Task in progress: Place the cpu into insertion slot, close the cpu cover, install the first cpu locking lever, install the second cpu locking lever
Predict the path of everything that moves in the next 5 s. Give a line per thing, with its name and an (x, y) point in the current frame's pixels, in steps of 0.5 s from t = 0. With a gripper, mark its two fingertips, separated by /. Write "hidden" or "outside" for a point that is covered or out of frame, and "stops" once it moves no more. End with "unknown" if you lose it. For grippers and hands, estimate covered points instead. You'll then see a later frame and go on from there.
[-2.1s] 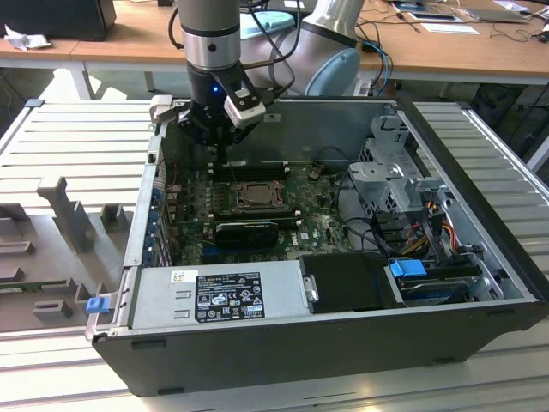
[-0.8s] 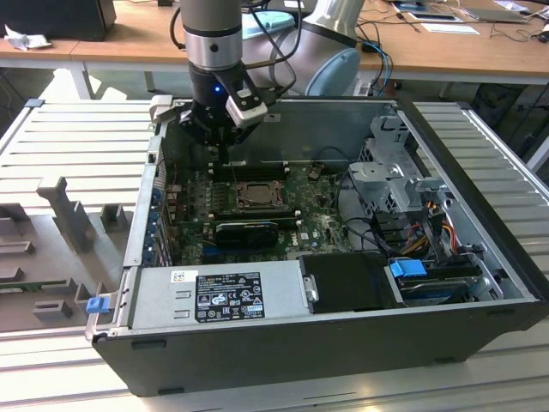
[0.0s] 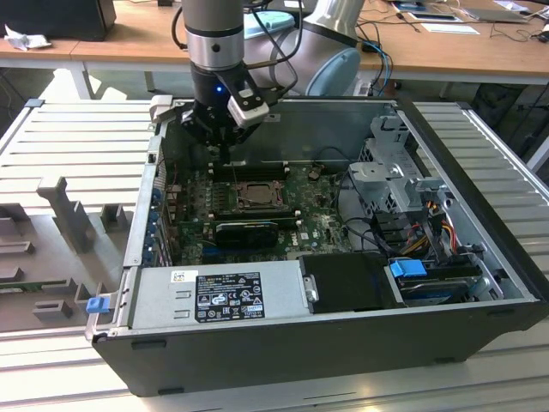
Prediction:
first metal CPU locking lever: (234, 173) (234, 173) (235, 173) (236, 173) (238, 173) (242, 173) (246, 174) (250, 175) stops
gripper: (226, 163)/(225, 163) (227, 163)/(226, 163) (228, 163)/(228, 163) (231, 163)/(231, 163) (232, 163)/(232, 163) (233, 163)/(233, 163) (234, 163)/(234, 163) (235, 163)/(235, 163) (237, 163)/(236, 163) (239, 164)/(239, 164) (242, 162)/(242, 162)

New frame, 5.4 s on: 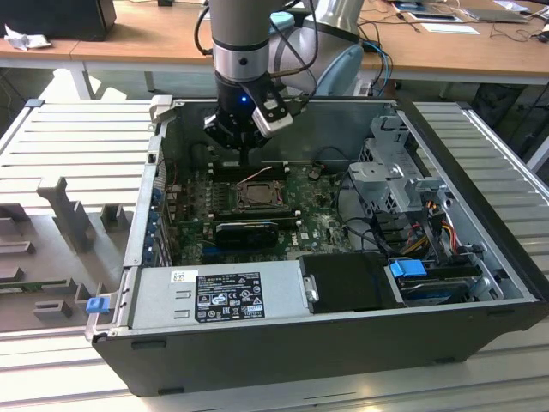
gripper: (246, 166)/(245, 166) (248, 169)/(247, 169) (249, 170)/(248, 170) (250, 170)/(249, 170) (251, 171)/(251, 171) (255, 171)/(255, 171) (257, 171)/(257, 171) (260, 171)/(260, 171) (262, 171)/(262, 171) (265, 173)/(264, 173) (266, 175)/(265, 175)

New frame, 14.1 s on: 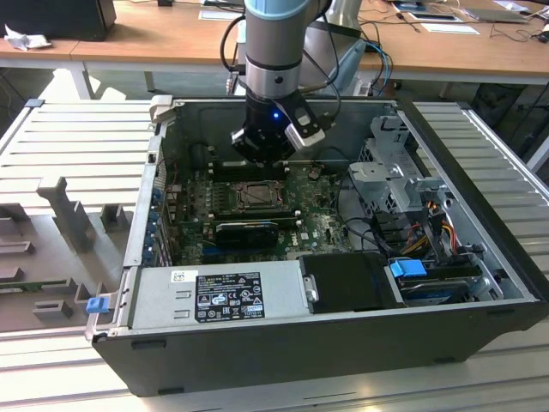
gripper: (267, 177)/(267, 177) (268, 179)/(267, 179) (268, 179)/(268, 179) (268, 177)/(268, 177) (268, 178)/(268, 178) (269, 180)/(268, 180) (269, 182)/(269, 182) (269, 188)/(268, 188) (270, 193)/(269, 193) (270, 197)/(270, 197) (270, 198)/(270, 198)

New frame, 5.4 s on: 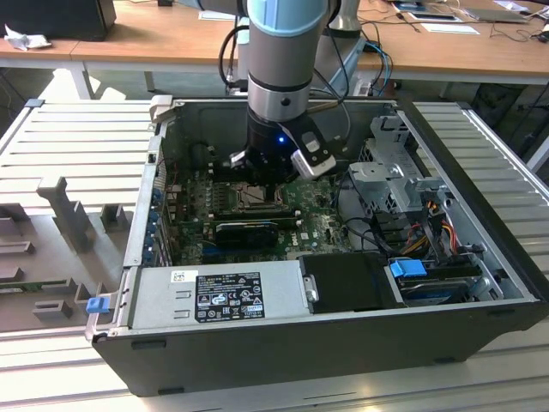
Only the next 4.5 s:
gripper: (269, 200)/(268, 200) (263, 201)/(263, 201) (262, 202)/(262, 202) (262, 202)/(262, 202) (262, 203)/(261, 203) (260, 204)/(260, 204) (255, 205)/(255, 205) (252, 207)/(251, 207) (245, 208)/(245, 208) (242, 210)/(242, 210)

